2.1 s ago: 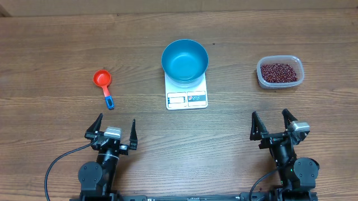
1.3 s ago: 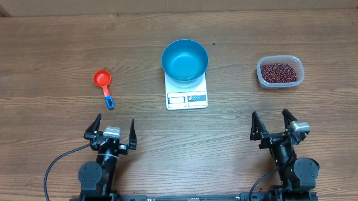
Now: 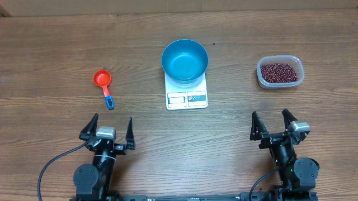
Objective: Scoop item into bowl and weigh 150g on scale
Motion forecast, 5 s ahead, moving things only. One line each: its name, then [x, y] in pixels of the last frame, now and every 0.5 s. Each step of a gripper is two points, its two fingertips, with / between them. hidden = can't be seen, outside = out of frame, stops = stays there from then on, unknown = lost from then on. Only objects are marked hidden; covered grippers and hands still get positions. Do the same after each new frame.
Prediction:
red scoop with blue handle: [104, 87] [104, 87] [104, 87] [104, 87] [104, 87] [104, 87] [104, 87] [107, 87] [107, 87] [111, 84] [115, 78]
robot's left gripper: [98, 115]/[130, 119] [96, 110]/[129, 114] [93, 92]/[126, 96] [101, 66]/[132, 67] [87, 67]/[109, 62] [84, 79]/[98, 74] [94, 81]/[102, 79] [98, 80]/[104, 78] [98, 79]/[103, 78] [103, 78]/[103, 78] [100, 64]/[100, 64]

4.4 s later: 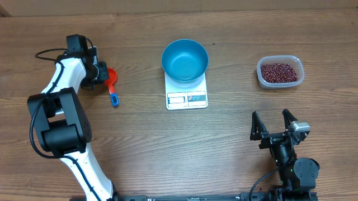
red scoop with blue handle: [111, 85] [112, 82] [123, 64] [152, 85] [168, 92] [172, 88] [172, 87] [174, 91] [180, 94] stops
robot's left gripper: [103, 78]/[103, 78] [103, 74]/[103, 74] [114, 60]/[114, 60] [143, 82]/[143, 82] [159, 86]/[160, 86] [160, 83]/[161, 83] [160, 84]/[160, 84] [161, 95]/[161, 95] [164, 98]/[164, 98] [167, 99]/[167, 99] [169, 99]/[169, 99]
robot's right gripper: [256, 113]/[283, 111] [256, 113]/[283, 111] [256, 113]/[283, 111] [255, 113]/[283, 111] [240, 123]/[264, 113] [239, 120]/[261, 107] [232, 102]/[249, 98] [216, 96]/[225, 96] [196, 96]/[206, 99] [189, 96]/[195, 98] [188, 96]/[192, 97]

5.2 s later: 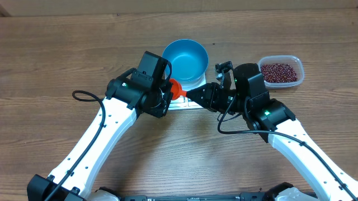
red scoop with blue handle: [182, 92] [192, 94] [205, 96] [216, 97] [223, 93] [228, 91] [249, 87] [265, 84] stops
robot's left gripper: [169, 99]/[169, 99] [168, 105]/[171, 94] [161, 101]/[167, 92] [153, 87]/[166, 82] [153, 87]/[180, 91] [156, 90]/[183, 95] [178, 89]/[178, 89] [196, 98]/[197, 98] [195, 96]/[195, 96] [192, 96]/[192, 96] [191, 97]/[191, 97]
robot's right gripper: [189, 96]/[191, 97] [190, 96]/[190, 96] [201, 100]/[201, 100] [222, 96]/[222, 96] [229, 96]/[229, 96] [230, 95]/[230, 95] [256, 88]/[256, 88] [267, 87]/[267, 87] stops

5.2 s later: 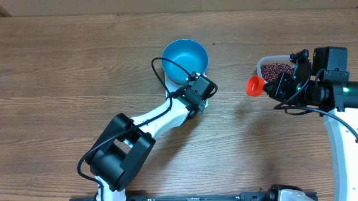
robot's left gripper: [191, 98]/[191, 98] [190, 98]/[190, 98] [188, 95]/[189, 95] [190, 96]/[191, 96] [191, 97]/[191, 97] [190, 99]/[190, 99] [191, 91]/[191, 91] [173, 88]/[173, 89] [163, 87]/[165, 88] [151, 80]/[176, 93] [143, 84]/[169, 98]

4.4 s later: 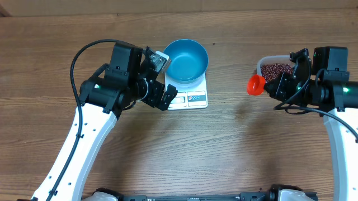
red scoop with blue handle: [265, 87] [265, 87] [265, 87] [265, 87] [268, 83] [295, 59] [309, 56] [303, 64] [293, 70] [285, 71] [287, 70]
robot's left gripper: [151, 80]/[176, 93] [145, 85]/[170, 99] [143, 82]/[168, 98] [148, 82]/[171, 100] stops
robot's right gripper: [267, 90]/[267, 90] [267, 89]/[267, 89] [267, 89]/[267, 89] [267, 89]/[267, 89] [267, 89]/[267, 89] [298, 52]/[298, 52] [314, 61]/[314, 61] [304, 62]/[304, 62] [291, 72]/[291, 72] [284, 73]/[284, 73] [288, 71]/[288, 71]

